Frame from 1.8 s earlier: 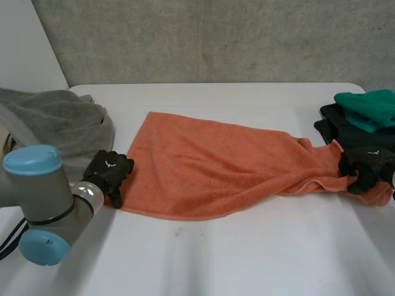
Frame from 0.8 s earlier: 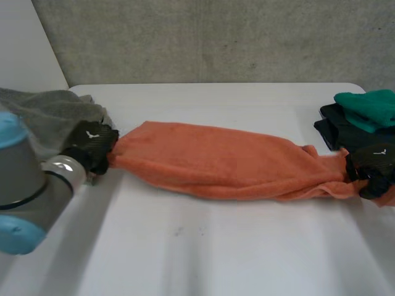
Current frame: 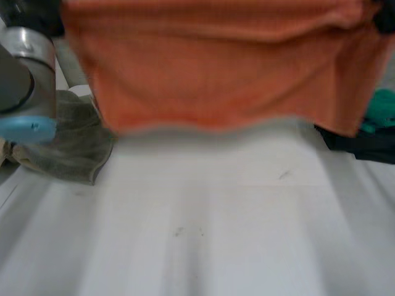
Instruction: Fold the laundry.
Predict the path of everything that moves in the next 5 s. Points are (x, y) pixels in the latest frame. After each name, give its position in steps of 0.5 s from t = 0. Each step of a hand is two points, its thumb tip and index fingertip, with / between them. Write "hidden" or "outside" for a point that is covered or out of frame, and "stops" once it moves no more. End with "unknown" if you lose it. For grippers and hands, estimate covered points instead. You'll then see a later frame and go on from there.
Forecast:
orange towel: (225, 62) (213, 141) (219, 199) (212, 100) (207, 31) (208, 78) (208, 125) (213, 147) (216, 177) (218, 184) (222, 164)
left robot hand: (59, 32)/(64, 9) (105, 145)/(110, 120) (60, 233)/(79, 203) (63, 125)/(71, 99) (67, 48)/(68, 24) (80, 94)/(83, 69) (94, 141)/(98, 115) (88, 164)/(94, 137) (75, 211)/(91, 181) (87, 203)/(103, 173) (115, 141)/(120, 116)
right robot hand: (380, 26)/(373, 3) (310, 159)/(301, 144) (368, 230)/(346, 213) (364, 127)/(351, 107) (356, 55)/(351, 32) (329, 107)/(323, 87) (302, 159)/(296, 141) (316, 184)/(307, 166) (362, 218)/(342, 197) (353, 201)/(332, 178) (306, 138)/(294, 116)

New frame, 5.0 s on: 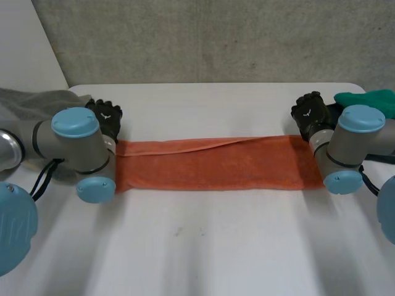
orange towel: (222, 164) (223, 164) (222, 164) (220, 163) (218, 162) (245, 170) (262, 178) (217, 175) (209, 177) (201, 178) (194, 181)
left robot hand: (115, 141)/(120, 116) (107, 171)/(122, 125) (112, 146)/(124, 107) (110, 146)/(120, 106) (107, 147)/(116, 104) (98, 139)/(106, 89) (94, 148)/(99, 94) (95, 161)/(102, 106) (102, 161)/(109, 105) (109, 161)/(116, 104) (131, 176)/(137, 121)
right robot hand: (306, 138)/(294, 116) (325, 191)/(304, 145) (321, 203)/(300, 157) (329, 194)/(312, 159) (336, 186)/(324, 161) (388, 179)/(380, 160) outside (154, 197)/(141, 182) (167, 188)/(151, 157) (180, 179)/(161, 132) (197, 184)/(179, 131)

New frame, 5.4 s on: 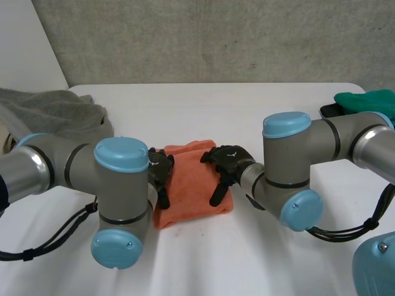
orange towel: (190, 183) (187, 181) (185, 176) (250, 115) (307, 89) (348, 96) (372, 101) stops
grey towel: (59, 131) (59, 131) (59, 131) (59, 131) (59, 131) (59, 131) (59, 131) (59, 133) (82, 125) (134, 103) (204, 162)
left robot hand: (165, 207)/(171, 158) (178, 184)/(204, 129) (183, 172)/(215, 115) (178, 164)/(211, 108) (178, 161)/(211, 104) (181, 161)/(215, 101) (162, 130)/(184, 64) (92, 104)/(96, 47) (72, 119)/(74, 88) (164, 84)/(166, 53) (194, 126)/(208, 70)
right robot hand: (214, 203)/(202, 160) (209, 216)/(189, 174) (203, 205)/(185, 175) (266, 121)/(255, 94) outside outside outside outside (296, 194)/(274, 142) (316, 184)/(302, 130) (324, 184)/(312, 130)

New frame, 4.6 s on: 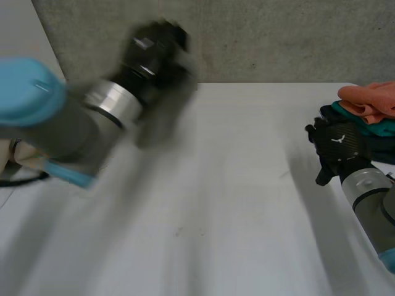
grey towel: (145, 99) (219, 178) (215, 175) (218, 175) (223, 178) (228, 180) (229, 179) (231, 174) (239, 163) (225, 167) (172, 125)
left robot hand: (182, 77)/(184, 46) (197, 138)/(214, 76) (121, 173)/(141, 136) (151, 176)/(171, 146) (146, 157)/(161, 133) (143, 165)/(159, 133) (143, 181)/(163, 140) (149, 190)/(169, 142) (156, 183)/(171, 138) (131, 124)/(137, 103) (112, 31)/(121, 16)
right robot hand: (320, 182)/(308, 128) (325, 185)/(314, 131) (276, 256)/(257, 196) (283, 224)/(270, 183) (319, 173)/(305, 131) (320, 186)/(308, 147) (310, 218)/(301, 184) (307, 198)/(295, 164) (300, 138)/(278, 94) (324, 148)/(304, 111) (327, 54)/(321, 27)

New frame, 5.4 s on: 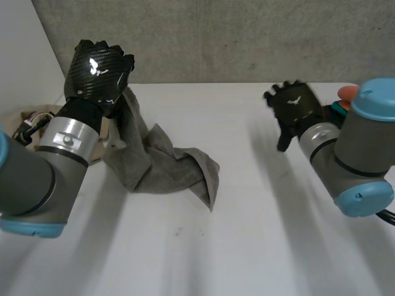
grey towel: (157, 157) (159, 148) (186, 156) (226, 187) (231, 182) (236, 178) (230, 168) (187, 145) (162, 129) (179, 141) (208, 166)
left robot hand: (117, 111)/(130, 74) (102, 97)/(119, 51) (96, 96)/(111, 53) (128, 115)/(142, 78) (128, 102)/(141, 65) (127, 90)/(140, 51) (129, 78)/(141, 44) (126, 65)/(138, 34) (121, 74)/(139, 35) (124, 98)/(144, 58) (131, 122)/(147, 88)
right robot hand: (281, 149)/(266, 96) (207, 173)/(192, 130) (277, 144)/(264, 118) (341, 203)/(305, 151) (325, 182)/(298, 145) (309, 162)/(290, 139) (319, 122)/(306, 101) (318, 100)/(306, 62) (258, 132)/(238, 86) (241, 160)/(217, 116) (270, 171)/(248, 127)

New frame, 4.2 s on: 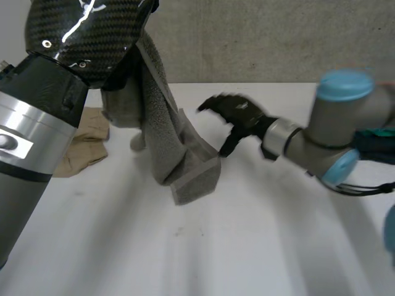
grey towel: (162, 126) (190, 151) (219, 176) (240, 194) (231, 185) (228, 184) (225, 184) (219, 159) (206, 98) (194, 37) (214, 132)
left robot hand: (120, 83)/(142, 40) (127, 107)/(145, 70) (134, 131)/(149, 100) (138, 145)/(151, 115) (134, 121)/(151, 83) (131, 118)/(147, 79) (127, 114)/(144, 76) (125, 112)/(141, 74) outside outside (127, 143)/(135, 113)
right robot hand: (223, 154)/(199, 109) (253, 165)/(230, 120) (282, 175)/(260, 131) (300, 186)/(279, 144) (277, 196)/(255, 161) (273, 197)/(250, 165) (269, 199)/(245, 170) (276, 169)/(255, 144) (302, 92)/(285, 73) (327, 15)/(316, 1) (294, 166)/(282, 140)

